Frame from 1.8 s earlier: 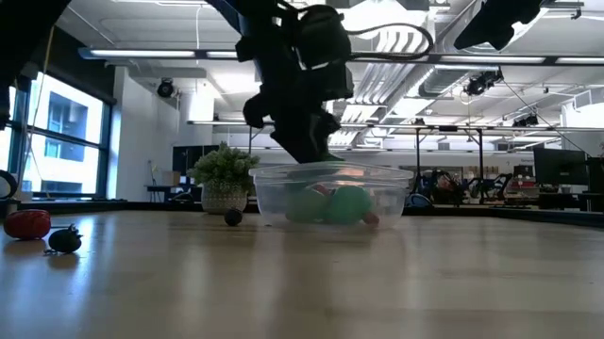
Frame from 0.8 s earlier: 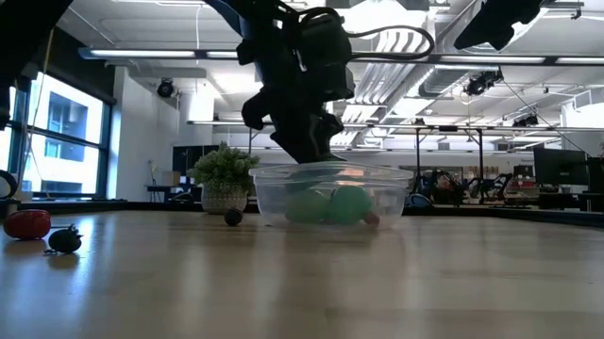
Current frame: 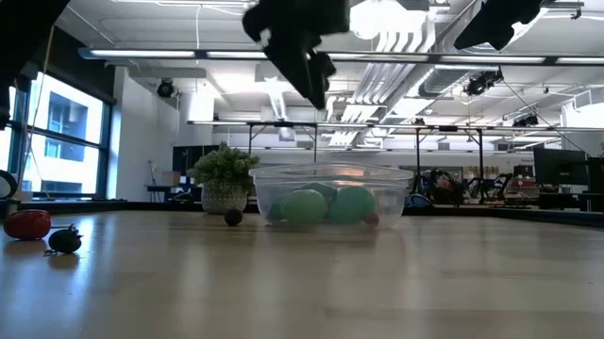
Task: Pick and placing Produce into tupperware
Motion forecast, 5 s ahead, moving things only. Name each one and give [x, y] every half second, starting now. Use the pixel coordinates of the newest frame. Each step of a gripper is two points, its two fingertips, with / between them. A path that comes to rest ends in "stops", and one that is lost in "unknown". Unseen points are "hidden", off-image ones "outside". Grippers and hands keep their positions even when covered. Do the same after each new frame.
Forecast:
robot's left gripper: [319, 110]/[310, 101] [247, 100]/[236, 95] [234, 133]/[234, 131] [226, 172]/[224, 172] [234, 192]/[230, 195] [237, 196]/[230, 203] [242, 212]/[236, 220] [245, 221]/[240, 228] [245, 223]/[241, 228] [237, 228]/[234, 232] [242, 225]/[239, 227]

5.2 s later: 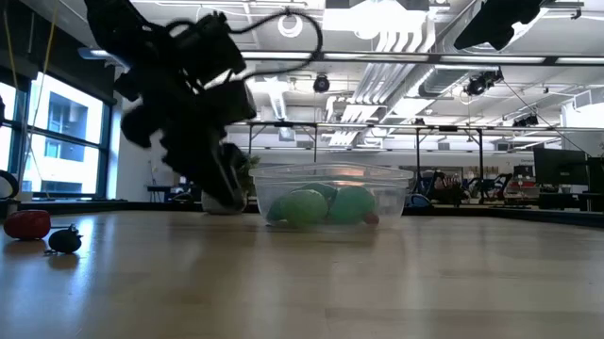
small dark round fruit: [236, 201] [260, 105] [280, 126] [301, 148] [322, 169] [335, 202] [341, 216] stops
round green fruit: [352, 204] [352, 204] [352, 204] [352, 204] [352, 204] [369, 204] [376, 204] stops
robot's left gripper: [250, 208]/[245, 207] [296, 84]/[287, 70] [332, 46]/[333, 44] [329, 146]/[326, 145] [327, 172]/[323, 172] [328, 172]/[321, 171] [314, 144]/[307, 135] [224, 138]/[211, 130] [162, 103]/[142, 91] [101, 115]/[57, 100] [75, 170]/[0, 179]

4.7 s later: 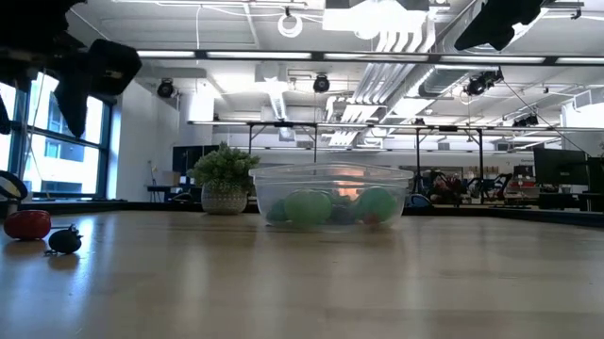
dark red oval fruit: [27, 224] [27, 224] [27, 224] [27, 224] [24, 224] [20, 225] [25, 222] [78, 177] [141, 118] hidden [332, 101]
robot's left gripper: [101, 141]/[45, 142] [63, 191]/outside [104, 211]/[40, 219] [103, 223]/[38, 231] [100, 235]/[32, 242] [85, 237]/[33, 242] [70, 238]/[35, 241] [114, 208]/[83, 212] [255, 61]/[234, 65] outside [344, 123]/[341, 124]

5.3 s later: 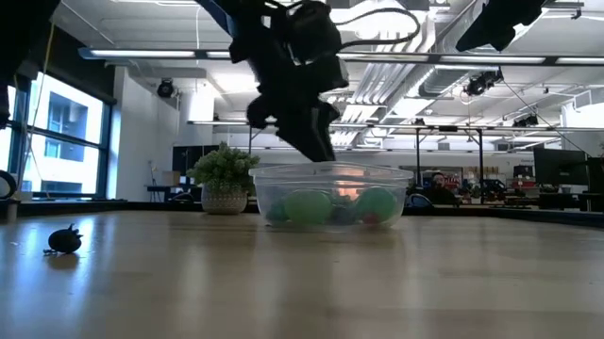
dark red oval fruit: [324, 155] [318, 179] [318, 180] [318, 181] [314, 188] [310, 193] stops
robot's left gripper: [330, 164]/[326, 166] [323, 178]/[319, 180] [323, 178]/[320, 179] [324, 177]/[321, 179] [324, 178]/[319, 179] [309, 151]/[300, 144] [210, 53]/[189, 35] [99, 45]/[75, 28] outside outside outside

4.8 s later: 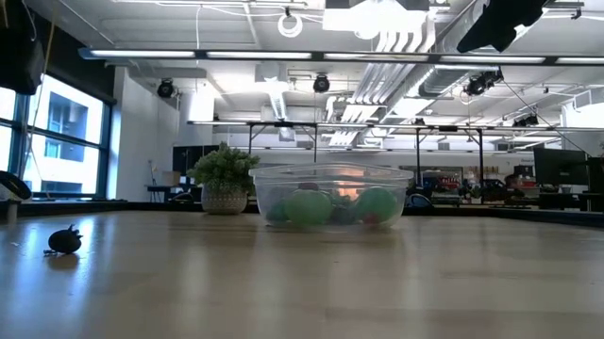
bright red fruit: hidden hidden hidden hidden hidden hidden hidden [133, 126] [288, 52] [330, 127] [328, 164]
robot's left gripper: outside outside [3, 229]/outside outside outside outside outside [118, 189]/[92, 191] [316, 58]/[320, 52] [335, 134]/[336, 133] [325, 180]/[325, 181]

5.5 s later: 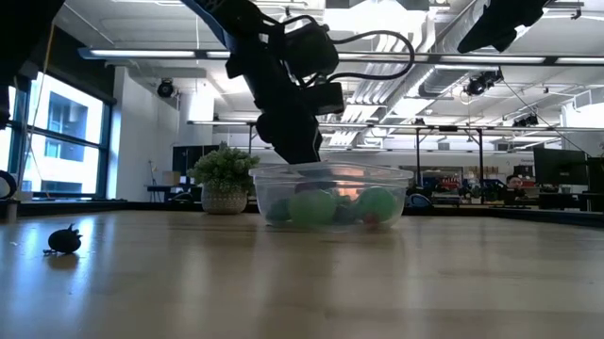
bright red fruit: [324, 180] [324, 178] [335, 186] [347, 195] stops
robot's left gripper: [322, 184]/[321, 184] [324, 183]/[323, 183] [325, 182]/[324, 182] [326, 181]/[325, 178] [281, 101]/[269, 61] [105, 58]/[55, 19] outside outside outside outside outside

